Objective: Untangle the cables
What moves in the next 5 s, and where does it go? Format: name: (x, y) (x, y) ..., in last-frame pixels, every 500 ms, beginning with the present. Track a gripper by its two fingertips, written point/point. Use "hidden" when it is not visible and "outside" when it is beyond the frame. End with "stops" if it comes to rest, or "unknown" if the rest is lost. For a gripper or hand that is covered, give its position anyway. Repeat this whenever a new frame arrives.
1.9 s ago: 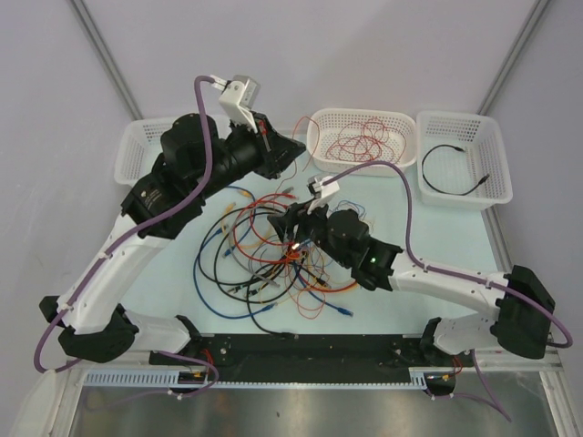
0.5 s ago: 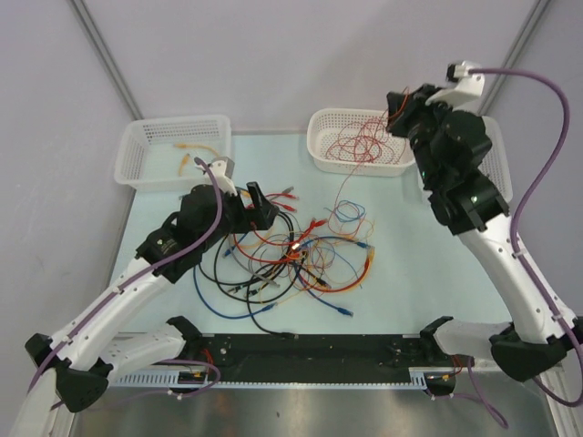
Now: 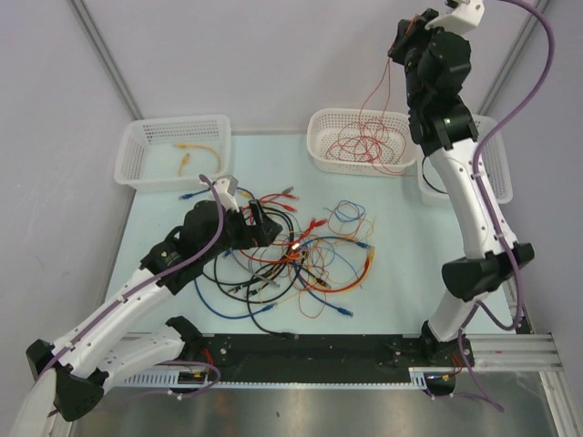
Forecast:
thin red wire: (378, 118) (370, 118) (362, 148) stops
yellow network cable: (332, 270) (332, 270) (332, 270) (332, 270) (332, 270) (332, 270) (332, 270) (332, 270) (329, 260) (324, 240) (319, 222)
red network cable: (328, 272) (328, 272) (328, 272) (328, 272) (328, 272) (328, 272) (328, 272) (328, 272) (326, 262) (321, 242) (317, 224)
blue network cable: (323, 269) (323, 269) (323, 269) (323, 269) (323, 269) (323, 269) (323, 269) (323, 269) (321, 271) (316, 276) (312, 281)
robot's left gripper: (252, 228)/(280, 226) (259, 234)/(286, 233) (266, 239)/(293, 239) (269, 238)/(295, 238) (264, 239)/(291, 239) (264, 233)/(291, 231) (242, 216)/(271, 210) (255, 239)/(281, 235) (256, 242)/(281, 238) (261, 213)/(285, 215) (283, 202)/(299, 218)
robot's right gripper: (403, 22)/(403, 22) (391, 35)/(391, 35) (368, 85)/(390, 95) (360, 121)/(385, 132) (334, 149)/(363, 155) (346, 228)/(374, 231) (354, 248)/(381, 256) (355, 263)/(378, 274) (362, 262)/(362, 262) (347, 209)/(347, 209) (339, 183)/(339, 183)

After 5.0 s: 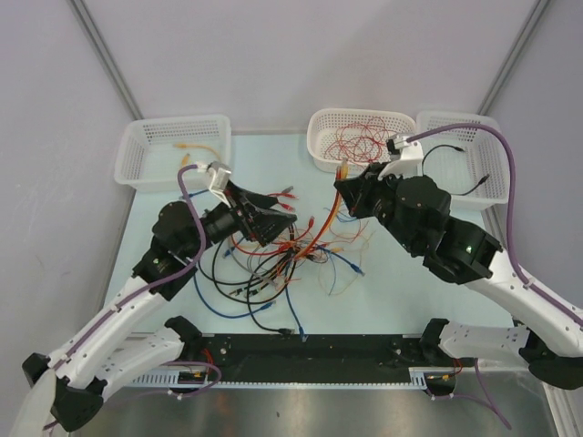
yellow network cable: (319, 221) (322, 231) (321, 237) (309, 217) (296, 123) (277, 163) (275, 222) (294, 241) (305, 251) stops
red network cable: (317, 223) (319, 233) (319, 239) (307, 221) (291, 131) (273, 165) (273, 223) (294, 248) (305, 262) stops
blue network cable: (312, 280) (313, 283) (314, 285) (313, 284) (319, 264) (325, 259) (327, 260) (330, 263) stops
robot's left gripper: (279, 200)/(296, 216) (306, 221)/(321, 239) (315, 228)/(327, 244) (329, 239)/(329, 239) (323, 132)/(323, 132) (307, 151)/(307, 151) (286, 212)/(297, 213) (276, 216)/(292, 219) (305, 259)/(317, 268) (300, 262)/(312, 274) (306, 270)/(307, 271)
robot's right gripper: (340, 182)/(340, 182) (335, 197)/(336, 196) (336, 202)/(337, 201) (324, 200)/(338, 198) (362, 187)/(385, 188) (368, 191)/(391, 193) (360, 204)/(382, 204) (355, 207)/(376, 207) (348, 221)/(369, 220) (355, 221)/(375, 221) (358, 221)/(378, 222)

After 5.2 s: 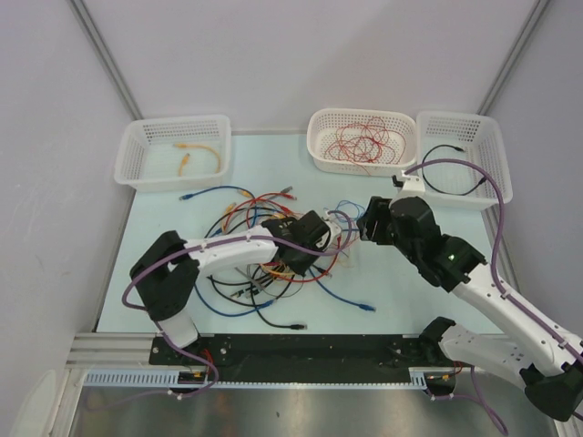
yellow network cable: (301, 251) (295, 176) (218, 148) (207, 149) stops
red network cable: (305, 262) (305, 262) (305, 262) (305, 262) (305, 262) (305, 262) (305, 262) (305, 262) (307, 265) (317, 260) (319, 251)
red network cable: (257, 226) (257, 226) (257, 226) (257, 226) (257, 226) (257, 226) (257, 226) (257, 226) (259, 228) (262, 233) (264, 241)
grey network cable: (246, 239) (246, 239) (246, 239) (246, 239) (246, 239) (246, 239) (246, 239) (246, 239) (248, 242) (252, 255) (256, 270)
robot's left gripper: (304, 268)/(304, 269) (302, 200)/(302, 200) (225, 127)/(225, 127) (180, 105)/(180, 105) (172, 117)/(194, 95) (264, 179)/(293, 175) (234, 239)/(263, 232) (249, 253)/(276, 247) (272, 250)/(272, 250) (285, 192)/(285, 192) (290, 191)/(290, 191)
robot's right gripper: (359, 221)/(379, 222) (363, 219)/(382, 220) (361, 219)/(380, 219) (356, 219)/(374, 219) (358, 219)/(377, 221) (355, 224)/(373, 225) (349, 236)/(366, 236) (352, 239)/(370, 239) (352, 239)/(370, 239) (368, 224)/(386, 225) (370, 219)/(389, 220)

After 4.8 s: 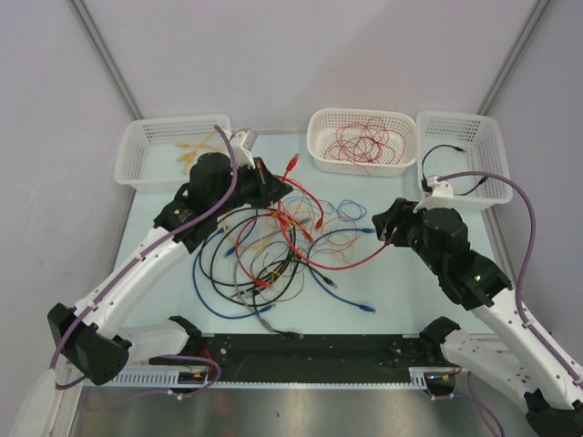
red network cable: (330, 248) (298, 257) (279, 259) (270, 257) (269, 257) (269, 257) (267, 244) stops
short black cable: (276, 295) (276, 295) (276, 295) (276, 295) (276, 295) (276, 295) (283, 274) (351, 186) (410, 147) (449, 134) (478, 128)
robot's left gripper: (291, 187)/(291, 187) (269, 204)/(269, 204) (240, 230)/(240, 230) (220, 230)/(239, 224) (217, 223)/(245, 214) (217, 229)/(245, 220) (218, 224)/(246, 215) (227, 226)/(252, 218) (234, 233)/(258, 224) (240, 240)/(263, 232) (244, 243)/(266, 235)
robot's right gripper: (374, 217)/(393, 218) (362, 224)/(380, 224) (317, 263)/(334, 256) (295, 301)/(310, 288) (290, 347)/(300, 328) (288, 336)/(291, 329) (287, 290)/(287, 290) (330, 224)/(330, 224) (382, 173)/(382, 173) (431, 133)/(431, 133) (448, 114)/(448, 114)

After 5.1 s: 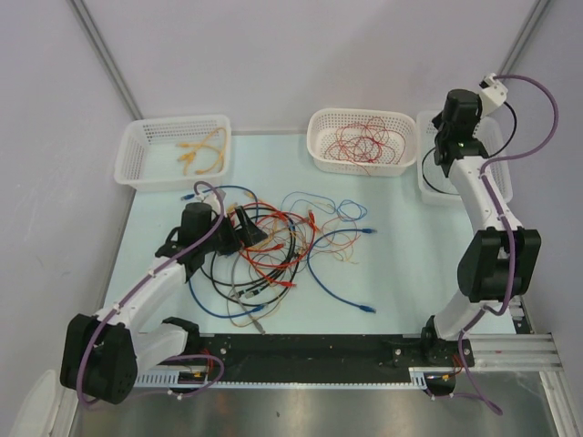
red network cable: (269, 248) (269, 248) (269, 248) (269, 248) (269, 248) (276, 253) (282, 191) (289, 204) (303, 222) (327, 233) (347, 208)
short black cable: (483, 127) (472, 144) (458, 160) stops
red network cable: (273, 245) (273, 245) (273, 245) (273, 245) (273, 245) (286, 241) stops
robot's left gripper: (244, 243)/(266, 235) (245, 241)/(267, 234) (234, 223)/(259, 217) (239, 253)/(266, 247) (248, 268)/(276, 262) (267, 258)/(267, 258) (267, 198)/(267, 198) (271, 203)/(271, 203) (282, 219)/(282, 219) (296, 229)/(296, 229) (260, 216)/(290, 224)
robot's right gripper: (452, 114)/(452, 114) (435, 105)/(455, 124) (325, 161)/(351, 165) (286, 261)/(311, 249) (307, 243)/(334, 235) (320, 241)/(347, 234) (331, 230)/(358, 224) (303, 210)/(325, 203) (287, 192)/(303, 188) (290, 192)/(293, 191) (332, 164)/(332, 164)

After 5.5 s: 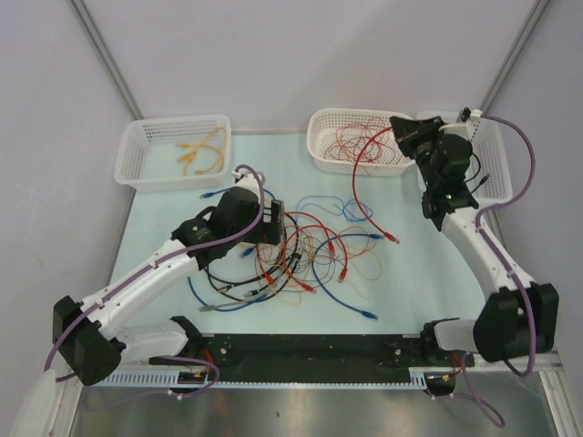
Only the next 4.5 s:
red network cable: (369, 182) (357, 171) (342, 200) (333, 208) (332, 206) (332, 198) (333, 208) (333, 208) (359, 174) (355, 139)
robot's left gripper: (250, 225)/(281, 229) (267, 221)/(295, 227) (293, 186)/(314, 201) (306, 194)/(320, 205) (315, 208)/(315, 208) (314, 199)/(314, 199) (314, 207)/(314, 207) (308, 206)/(317, 211) (244, 206)/(272, 203) (244, 224)/(271, 220)
robot's right gripper: (393, 119)/(393, 119) (372, 112)/(372, 112) (341, 138)/(341, 138) (324, 153)/(324, 153) (323, 154)/(327, 158) (315, 187)/(332, 188) (303, 194)/(313, 193) (305, 190)/(305, 190) (376, 141)/(376, 141) (364, 101)/(364, 101)

